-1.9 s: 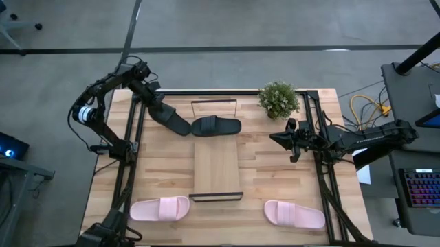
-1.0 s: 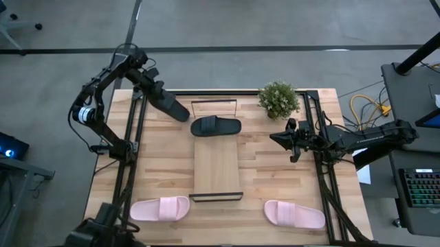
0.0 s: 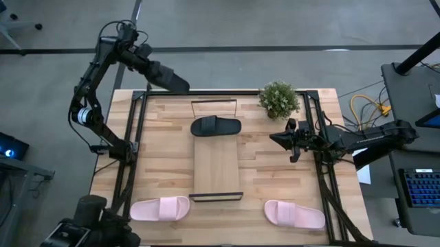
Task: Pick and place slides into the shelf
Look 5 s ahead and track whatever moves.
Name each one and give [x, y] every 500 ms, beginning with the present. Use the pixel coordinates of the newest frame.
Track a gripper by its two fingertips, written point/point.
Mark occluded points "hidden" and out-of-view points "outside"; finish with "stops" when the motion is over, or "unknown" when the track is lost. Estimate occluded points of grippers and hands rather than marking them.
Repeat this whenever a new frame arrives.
black slide sandal: [168, 78] [176, 59] [185, 56] [193, 53] [201, 52] [206, 61] [210, 70] [210, 89] [210, 98] [210, 108] [209, 117]
robot's left gripper: [160, 75]/[160, 75] [165, 57]/[165, 57] [172, 44]/[172, 44] [175, 45]/[175, 45] [182, 52]/[182, 52] [192, 59]/[192, 59] [191, 70]/[191, 70] [193, 88]/[193, 88] [192, 95]/[192, 95] [194, 103]/[194, 103] [194, 112]/[194, 112]

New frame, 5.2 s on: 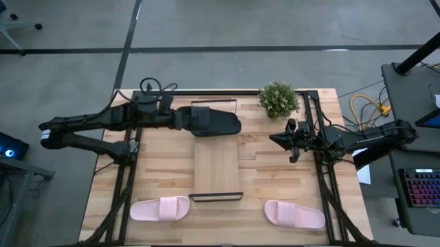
black slide sandal: [208, 119] [208, 130] [208, 140] [207, 146] [207, 146] [207, 146] [213, 146] stops
robot's left gripper: [192, 115]/[192, 115] [194, 127]/[194, 127] [197, 137]/[197, 137] [195, 143]/[195, 143] [194, 145]/[194, 145] [196, 143]/[196, 143] [203, 145]/[203, 145] [207, 145]/[207, 145] stops

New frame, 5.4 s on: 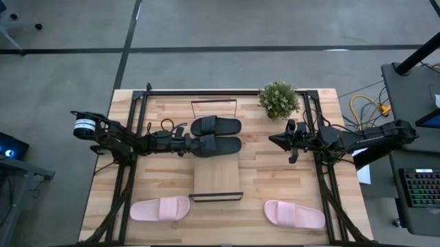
robot's left gripper: [206, 143]/[206, 143] [206, 145]/[207, 144] [206, 147]/[207, 145] [202, 147]/[203, 146] [197, 139]/[197, 139] [185, 125]/[185, 126] [172, 122]/[172, 122] [161, 126]/[161, 126] [155, 128]/[155, 128] [151, 127]/[151, 127] [160, 125]/[160, 125]
robot's right gripper: [268, 138]/[268, 138] [268, 138]/[268, 138] [268, 138]/[268, 138] [268, 138]/[268, 138] [268, 138]/[268, 138] [269, 136]/[269, 136] [270, 136]/[270, 136] [273, 132]/[270, 130] [267, 154]/[265, 154] [276, 171]/[276, 171] [287, 199]/[287, 198]

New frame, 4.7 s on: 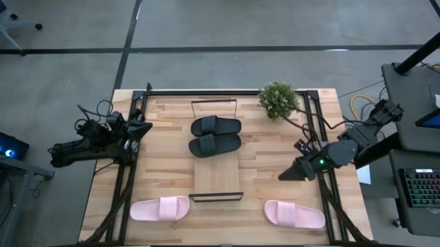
robot's left gripper: [153, 124]/[153, 125] [163, 126]/[163, 126] [165, 126]/[165, 126] [162, 125]/[162, 125] stops
robot's right gripper: [279, 179]/[279, 178] [294, 213]/[296, 211] [294, 215]/[301, 214] [290, 210]/[297, 209] [292, 209]/[299, 206] [288, 217]/[294, 215] [284, 221]/[290, 218] [280, 223]/[286, 221] [281, 222]/[285, 220] [285, 221]/[285, 221] [283, 224]/[283, 224]

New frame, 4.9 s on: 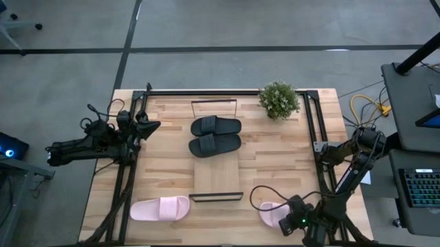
pink slide sandal: [289, 217] [289, 220] [288, 206] [285, 189] [279, 175] [268, 165] [257, 154] [245, 158] [236, 161] [225, 167] [223, 170]
robot's left gripper: [161, 123]/[161, 123] [161, 123]/[161, 123] [161, 123]/[161, 123] [160, 123]/[160, 123] [159, 122]/[159, 122] [152, 120]/[152, 120] stops
robot's right gripper: [284, 223]/[284, 223] [281, 225]/[281, 225] [280, 211]/[280, 211] [276, 197]/[276, 197] [273, 175]/[273, 175] [259, 163]/[259, 163] [250, 156]/[250, 156] [237, 162]/[237, 162] [228, 166]/[228, 166] [217, 172]/[217, 172] [213, 175]/[213, 175]

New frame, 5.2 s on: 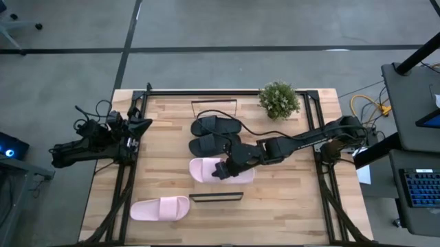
pink slide sandal: [222, 171] [224, 174] [223, 176] [219, 180] [219, 184] [220, 183] [219, 181] [219, 182] [220, 184] [216, 186] [212, 190]
robot's right gripper: [213, 175]/[213, 175] [216, 177]/[216, 177] [214, 180]/[214, 180] [210, 185]/[210, 185] [211, 189]/[211, 189] [211, 185]/[211, 185] [210, 184]/[210, 184] [211, 187]/[211, 187] [212, 188]/[212, 188] [209, 191]/[209, 191] [205, 192]/[205, 192]

